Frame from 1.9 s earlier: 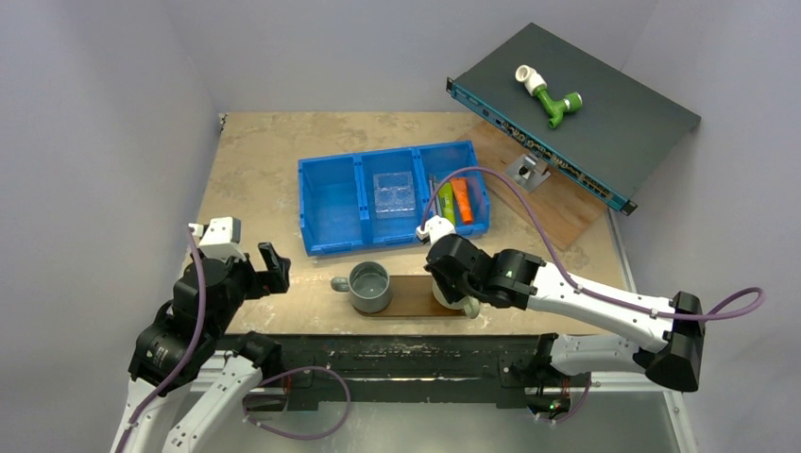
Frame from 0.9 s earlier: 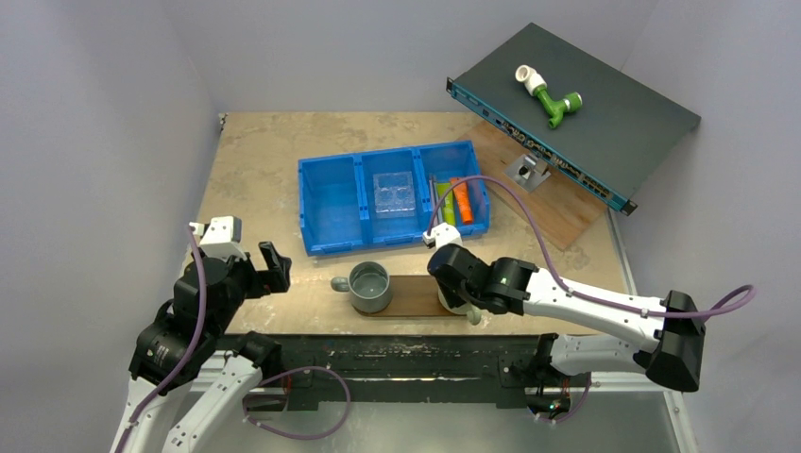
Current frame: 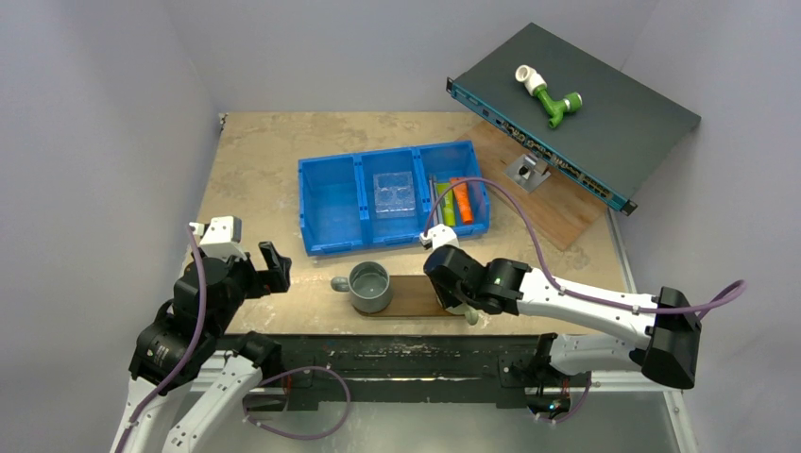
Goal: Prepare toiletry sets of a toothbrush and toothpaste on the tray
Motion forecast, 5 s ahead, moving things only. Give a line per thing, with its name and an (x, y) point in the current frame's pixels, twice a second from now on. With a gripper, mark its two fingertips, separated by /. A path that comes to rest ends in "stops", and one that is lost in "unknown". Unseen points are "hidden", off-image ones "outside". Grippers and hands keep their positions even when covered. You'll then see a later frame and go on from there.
clear plastic toothbrush holder: (394, 193) (394, 193) (394, 193) (394, 193) (394, 193) (394, 193) (394, 191) (393, 189) (393, 179) (399, 184) (404, 206)
robot's right gripper: (440, 291)/(449, 286) (421, 264)/(443, 251) (400, 211)/(424, 203) (385, 197)/(404, 195) (390, 193)/(406, 192) (387, 191)/(403, 191) (389, 194)/(398, 194) (393, 193)/(394, 193) (395, 176)/(396, 176) (404, 176)/(405, 176) (413, 212)/(413, 212)

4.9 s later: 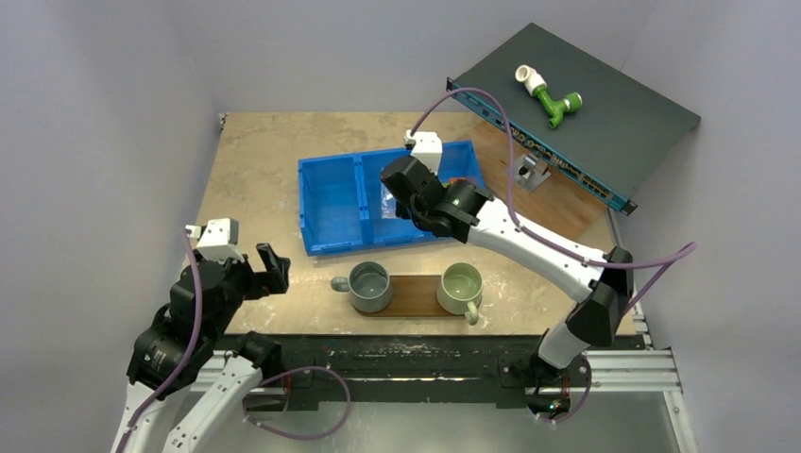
clear plastic toothbrush holder: (402, 198) (410, 230) (415, 253) (415, 270) (415, 282) (416, 287) stops
robot's right gripper: (407, 197)/(408, 197) (416, 237)/(416, 237) (421, 256)/(422, 256) (419, 274)/(419, 274) (417, 284)/(418, 284) (417, 291)/(418, 291) (416, 293)/(416, 293) (415, 291)/(422, 291) (414, 266)/(425, 267) (442, 221)/(452, 222) (444, 206)/(457, 207)

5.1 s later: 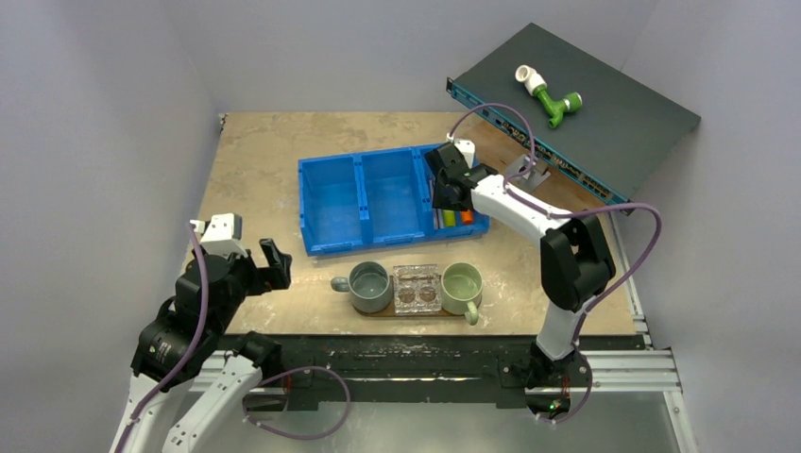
lime green toothpaste tube: (447, 203) (447, 203) (447, 203) (445, 204) (445, 201) (446, 193) (446, 200) (446, 201) (447, 203) (448, 197) (447, 179)
robot's right gripper: (442, 203)/(455, 204) (444, 202)/(457, 203) (442, 203)/(454, 205) (444, 204)/(451, 204) (445, 204)/(450, 204) (449, 194)/(453, 195) (452, 184)/(453, 184) (443, 200)/(457, 200) (440, 205)/(456, 206) (448, 205)/(448, 205) (453, 182)/(453, 182)

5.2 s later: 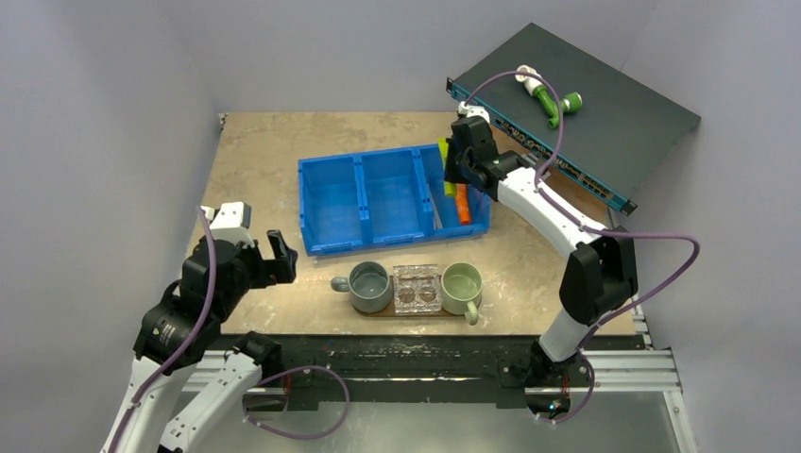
lime green toothpaste tube: (447, 168) (398, 165) (351, 173) (322, 187) (312, 193) (310, 197) (318, 208) (328, 223) (330, 238) (344, 241) (348, 241)
robot's left gripper: (252, 254)/(295, 253) (278, 246)/(316, 251) (309, 243)/(335, 254) (327, 234)/(341, 243) (336, 226)/(341, 233) (340, 228)/(341, 230) (342, 240)/(344, 244) (338, 256)/(343, 261) (321, 269)/(329, 276) (316, 266)/(324, 276) (319, 262)/(327, 272)
robot's right gripper: (449, 172)/(449, 172) (400, 172)/(400, 171) (351, 179)/(351, 179) (318, 198)/(319, 198) (311, 205)/(311, 205) (310, 212)/(310, 212) (323, 212)/(328, 206) (347, 199)/(363, 189) (369, 205)/(390, 196) (359, 229)/(373, 222) (349, 239)/(357, 236)

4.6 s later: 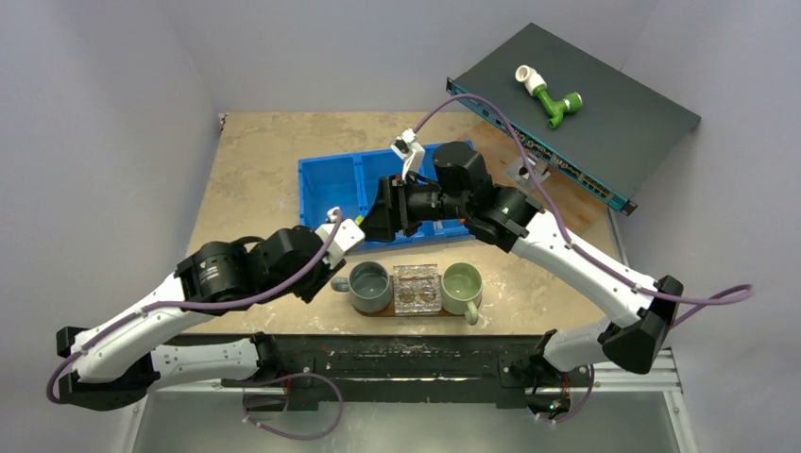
lime green toothpaste tube: (347, 241) (349, 241) (351, 241) (363, 244) (384, 247) (403, 251) (411, 263) (409, 270) (407, 274) stops
robot's left gripper: (319, 266)/(327, 275) (318, 262)/(326, 272) (316, 264)/(326, 277) (324, 254)/(350, 291) (337, 255)/(365, 290) (317, 239)/(351, 261) (289, 240)/(328, 247) stops
robot's right gripper: (354, 234)/(367, 228) (350, 239)/(356, 237) (352, 241)/(352, 241) (364, 241)/(365, 241) (395, 239)/(395, 239) (413, 242)/(413, 242) (415, 254)/(415, 254) (411, 258)/(412, 258) (409, 261)/(409, 261) (408, 268)/(408, 268) (407, 270)/(407, 269)

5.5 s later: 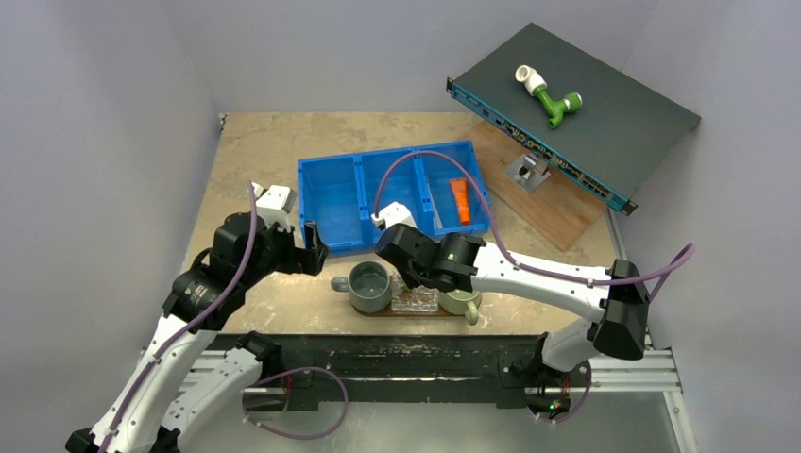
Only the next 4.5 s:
robot's right gripper: (410, 267)/(411, 267) (410, 268)/(411, 267) (410, 268)/(411, 267) (406, 268)/(411, 265) (395, 253)/(408, 245) (426, 206)/(444, 201) (445, 193)/(464, 191) (450, 206)/(468, 204) (455, 211)/(472, 208) (463, 208)/(464, 207)

